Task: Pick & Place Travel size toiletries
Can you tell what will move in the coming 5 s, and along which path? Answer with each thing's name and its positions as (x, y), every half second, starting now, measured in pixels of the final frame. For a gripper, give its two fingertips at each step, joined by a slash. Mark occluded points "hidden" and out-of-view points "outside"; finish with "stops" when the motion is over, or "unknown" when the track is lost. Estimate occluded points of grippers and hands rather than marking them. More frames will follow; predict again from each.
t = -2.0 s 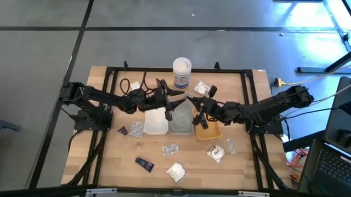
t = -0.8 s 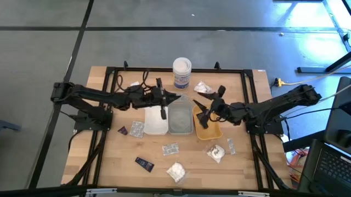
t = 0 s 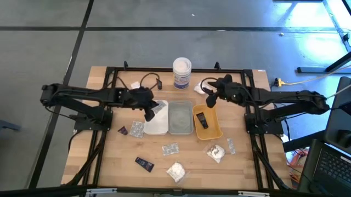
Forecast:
robot's left gripper: (159, 104)/(159, 104) (157, 107)/(157, 107) (157, 109)/(157, 110) (155, 108)/(155, 112) (145, 95)/(146, 99) (129, 102)/(129, 105) (126, 107)/(127, 110) (123, 114)/(124, 116) (120, 126)/(121, 128) (127, 126)/(128, 127) (137, 120)/(138, 122)
robot's right gripper: (203, 88)/(208, 83) (205, 87)/(210, 82) (206, 87)/(210, 82) (206, 86)/(210, 81) (208, 83)/(211, 79) (207, 76)/(210, 73) (207, 78)/(211, 75) (208, 82)/(211, 79) (208, 82)/(211, 79) (200, 95)/(201, 91) (200, 119)/(200, 119)

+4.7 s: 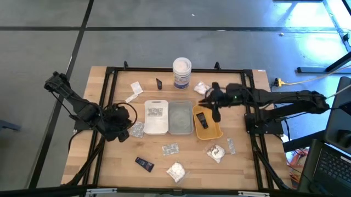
robot's left gripper: (132, 122)/(133, 124) (139, 120)/(139, 122) stops
robot's right gripper: (198, 105)/(198, 102) (203, 126)/(202, 125) (215, 143)/(215, 143) (227, 152)/(227, 151) (225, 154)/(226, 147) (226, 153)/(226, 151) (225, 155)/(225, 154) (225, 157)/(226, 151) (220, 156)/(222, 147) (220, 156)/(221, 150) (220, 154)/(221, 153)

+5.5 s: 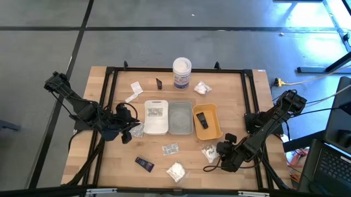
clear bag of white cotton: (210, 153) (210, 152) (209, 152) (209, 152) (210, 156) (200, 151) (188, 135) (180, 122) (178, 116) stops
robot's right gripper: (220, 157)/(221, 150) (218, 156)/(220, 148) (217, 153)/(218, 147) (219, 154)/(219, 154) (218, 160)/(218, 160) (203, 157)/(203, 157) (190, 138)/(190, 138) (179, 120)/(179, 120) (178, 116)/(178, 116) (179, 113)/(179, 113) (181, 120)/(181, 113)

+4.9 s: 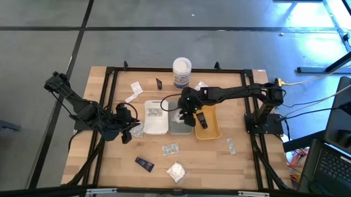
robot's left gripper: (140, 122)/(140, 124) (140, 122)/(140, 124) (139, 106)/(141, 109) (133, 85)/(137, 90) (135, 79)/(138, 83) (135, 77)/(137, 81) (138, 85)/(140, 89) (137, 88)/(139, 91) (130, 79)/(133, 81) (130, 79)/(134, 80) (133, 80)/(136, 81)
robot's right gripper: (180, 119)/(180, 114) (192, 112)/(192, 107) (203, 90)/(204, 87) (207, 80)/(210, 75) (209, 77)/(212, 71) stops

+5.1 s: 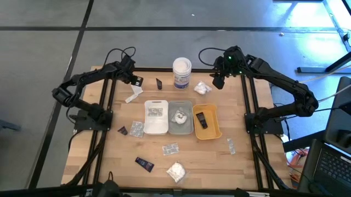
robot's left gripper: (133, 81)/(136, 82) (134, 83)/(139, 84) (133, 82)/(137, 84) (136, 78)/(140, 81) (138, 89)/(141, 92) (130, 106)/(133, 108) (128, 124)/(130, 127) (120, 131)/(123, 134) (119, 130)/(122, 133) (119, 130)/(122, 133) (120, 128)/(120, 129)

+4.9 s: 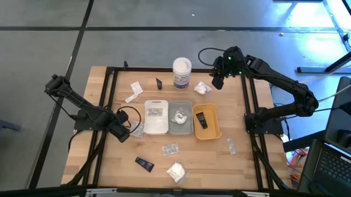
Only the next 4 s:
dark toiletry tube: hidden hidden (137, 129) (148, 123) (165, 115) (182, 108) (185, 104) stops
robot's left gripper: (120, 128)/(120, 129) (121, 128)/(121, 128) (131, 128)/(131, 128) (139, 123)/(139, 123) (159, 112)/(159, 112) (174, 108)/(174, 108) (177, 103)/(177, 103) stops
robot's right gripper: (209, 75)/(211, 70) (205, 82)/(206, 79) (197, 95)/(197, 91) (189, 107)/(188, 101) (182, 113)/(181, 106) (179, 107)/(178, 100) (177, 106)/(176, 98) (176, 102)/(176, 98) (176, 100)/(176, 100)

